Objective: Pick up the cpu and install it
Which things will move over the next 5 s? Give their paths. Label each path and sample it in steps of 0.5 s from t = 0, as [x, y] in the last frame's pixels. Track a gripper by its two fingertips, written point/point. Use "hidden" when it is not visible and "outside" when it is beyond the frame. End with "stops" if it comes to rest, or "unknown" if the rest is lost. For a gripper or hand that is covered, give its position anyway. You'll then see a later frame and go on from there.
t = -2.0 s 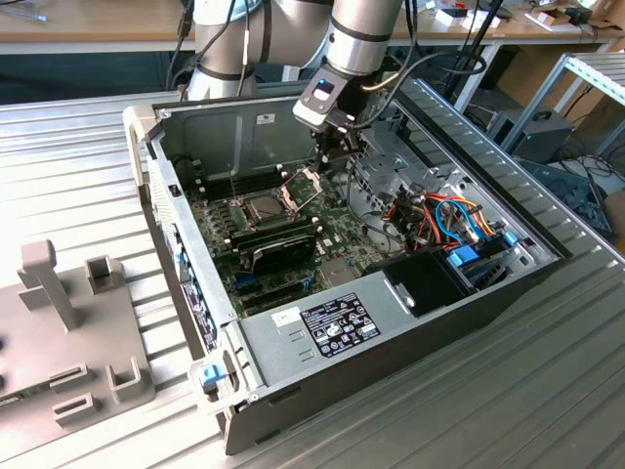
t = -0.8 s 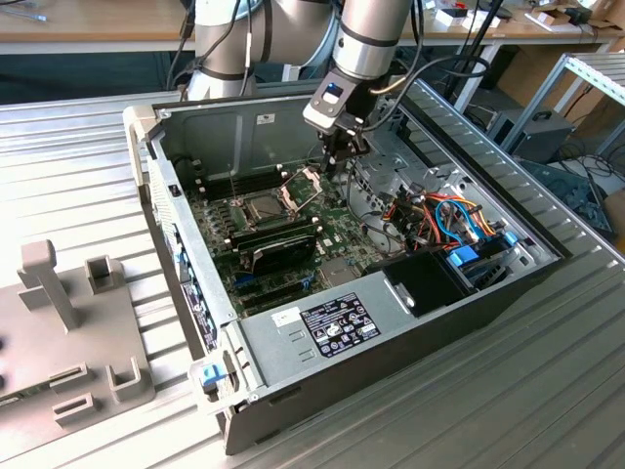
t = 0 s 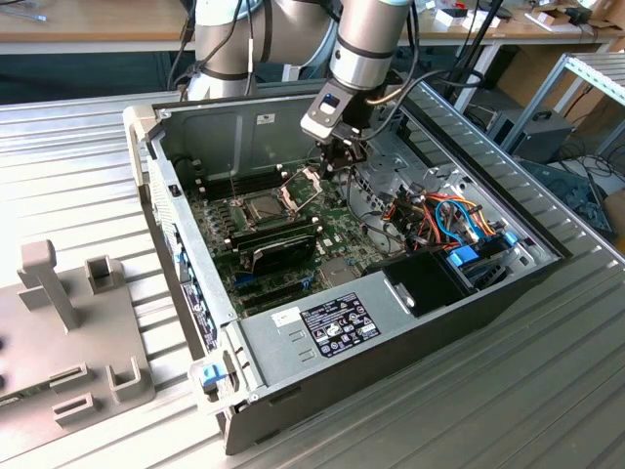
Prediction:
metal CPU socket cover plate: [301, 190] [299, 189] [293, 188] [286, 189] [275, 192] [274, 194] [272, 197] [267, 203] stops
gripper: [327, 174]/[326, 174] [322, 175]/[322, 175] [312, 178]/[312, 177] [298, 181]/[298, 181] [288, 183]/[287, 183] [287, 183]/[287, 183] [283, 185]/[282, 184] [267, 190]/[267, 189] [257, 195]/[257, 195] [255, 200]/[255, 199] [254, 202]/[254, 202]

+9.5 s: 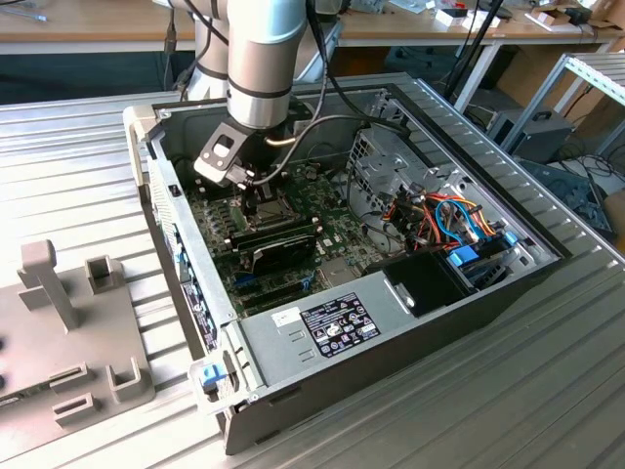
gripper: [250, 210]/[250, 210] [251, 208]/[250, 208] [251, 205]/[251, 205] [251, 204]/[251, 204] [246, 206]/[246, 205] [242, 206]/[242, 206] [242, 203]/[242, 203] [249, 201]/[249, 201] [263, 198]/[263, 198] [266, 197]/[266, 197] [267, 191]/[267, 191]

